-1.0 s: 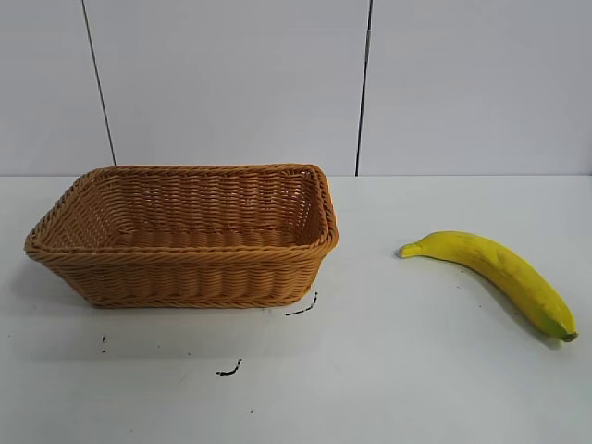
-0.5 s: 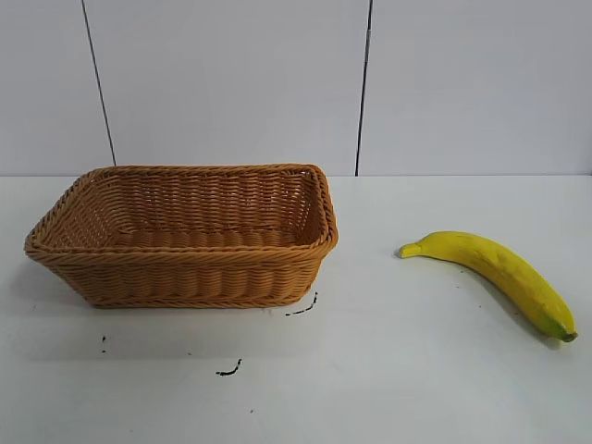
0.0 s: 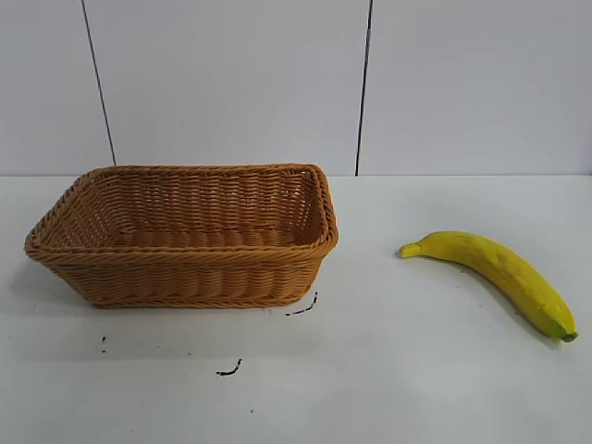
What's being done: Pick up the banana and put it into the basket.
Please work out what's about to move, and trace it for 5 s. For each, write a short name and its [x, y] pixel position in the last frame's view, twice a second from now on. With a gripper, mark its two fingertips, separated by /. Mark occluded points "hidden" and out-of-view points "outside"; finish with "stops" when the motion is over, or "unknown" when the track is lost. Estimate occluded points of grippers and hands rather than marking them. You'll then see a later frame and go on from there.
yellow banana: [500, 273] [500, 273] [500, 273] [500, 273] [500, 273] [498, 262] [481, 163] [401, 93] [230, 105] [189, 172] [187, 179]
robot's right gripper: outside [570, 149]/outside [490, 229]/[539, 223] [475, 267]/[521, 261] [478, 277]/[523, 268] [492, 269]/[512, 266] [486, 168]/[508, 167] [403, 96]/[423, 94] [223, 114]/[238, 103] [187, 185]/[197, 169] [186, 186]/[198, 168]

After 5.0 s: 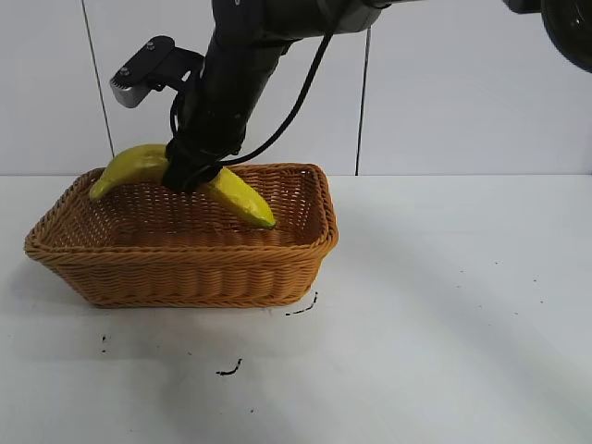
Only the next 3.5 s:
yellow banana: [187, 179] [177, 229] stops
robot's right gripper: [186, 186]/[198, 168] [169, 168]/[208, 143] [300, 110]/[347, 107] [462, 114]/[511, 115] [474, 121]/[526, 125] [582, 143]/outside outside outside

